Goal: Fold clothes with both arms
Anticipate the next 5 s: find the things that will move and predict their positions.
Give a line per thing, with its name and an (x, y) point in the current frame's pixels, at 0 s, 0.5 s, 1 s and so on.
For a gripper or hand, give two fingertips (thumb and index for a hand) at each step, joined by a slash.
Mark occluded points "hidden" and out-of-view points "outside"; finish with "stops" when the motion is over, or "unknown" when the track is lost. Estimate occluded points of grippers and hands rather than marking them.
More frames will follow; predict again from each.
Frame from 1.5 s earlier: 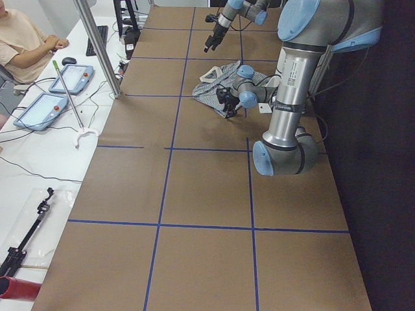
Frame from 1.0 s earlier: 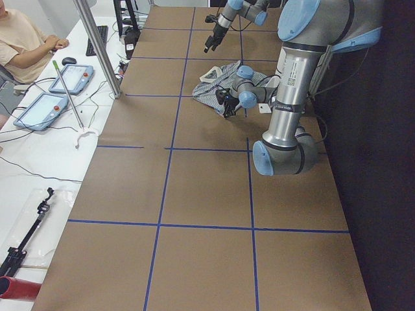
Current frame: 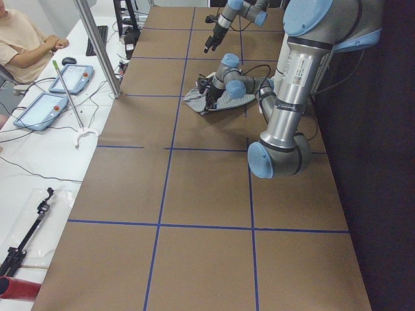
striped shirt with cream collar: (219, 94) (202, 102) (195, 105) stops
robot's left gripper: (204, 111)/(204, 111) (163, 108)/(163, 108) (149, 111)/(149, 109) (160, 109)/(160, 102) stops
robot's right gripper: (205, 54)/(212, 52) (205, 54)/(212, 52) (205, 56)/(212, 54) (205, 78)/(211, 74) (218, 90)/(219, 81) (224, 96)/(224, 87) (226, 98)/(226, 88) (227, 99)/(227, 88) (227, 98)/(226, 87) (225, 87)/(224, 77) (222, 82)/(220, 71)

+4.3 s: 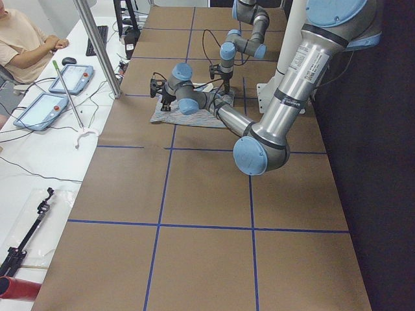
robot's right gripper: (227, 94)/(225, 83) (224, 82)/(222, 72) (217, 85)/(215, 74) (211, 95)/(209, 84) (209, 96)/(208, 85) (207, 95)/(206, 84) (202, 88)/(202, 77) (202, 84)/(201, 73) (205, 86)/(207, 76) (216, 91)/(222, 84) (223, 95)/(230, 90)

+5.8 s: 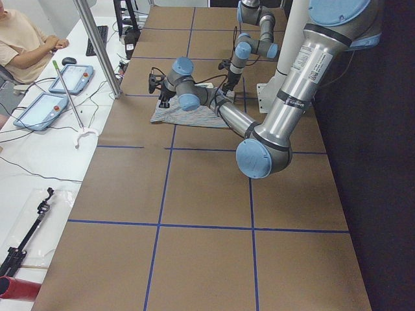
robot's left gripper: (161, 108)/(161, 100) (161, 108)/(161, 101) (161, 108)/(161, 101) (168, 103)/(167, 95) (201, 105)/(199, 97) (226, 118)/(223, 111) (235, 123)/(232, 116) (237, 124)/(235, 118) (239, 123)/(236, 118) (239, 121)/(238, 120) (239, 117)/(239, 117)
robot's right gripper: (225, 96)/(231, 91) (226, 96)/(231, 93) (229, 95)/(229, 95) (229, 90)/(229, 89) (230, 84)/(230, 84) stops

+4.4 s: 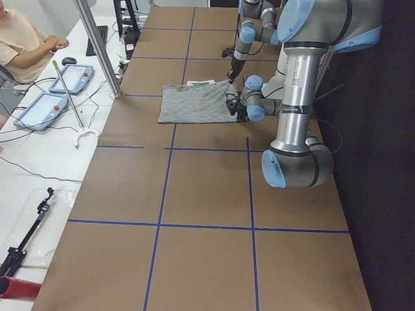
striped shirt with cream collar: (200, 102) (198, 102) (196, 101) (194, 100) (189, 100) (188, 101) (186, 101) (185, 101) (183, 100) stops
robot's left gripper: (239, 122)/(238, 119) (239, 119)/(239, 119) (240, 103)/(240, 103) (216, 90)/(216, 90) (192, 97)/(192, 97) (185, 99)/(185, 99) (181, 103)/(181, 103) (157, 118)/(157, 115) (150, 117)/(151, 110) (145, 132)/(148, 125) (125, 165)/(133, 154)
robot's right gripper: (231, 84)/(231, 84) (230, 84)/(231, 84) (232, 77)/(233, 77) (217, 70)/(217, 70) (191, 71)/(192, 71) (181, 74)/(182, 74) (179, 77)/(179, 77) (161, 80)/(163, 79) (151, 73)/(161, 69) (158, 51)/(165, 47) (170, 14)/(173, 9)

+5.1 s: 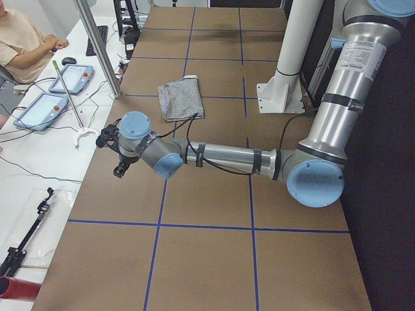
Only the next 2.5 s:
hand on the left: (56, 39)/(61, 43) (25, 18)/(30, 18) (5, 4)/(10, 2) (4, 6)/(8, 4) stops
robot's left gripper: (122, 173)/(132, 160) (147, 214)/(157, 192) (157, 183)/(166, 162) (163, 178)/(168, 158) (163, 174)/(168, 154) (165, 172)/(170, 151)
robot's right gripper: (175, 9)/(176, 5) (195, 5)/(194, 0) (197, 10)/(196, 6) stops

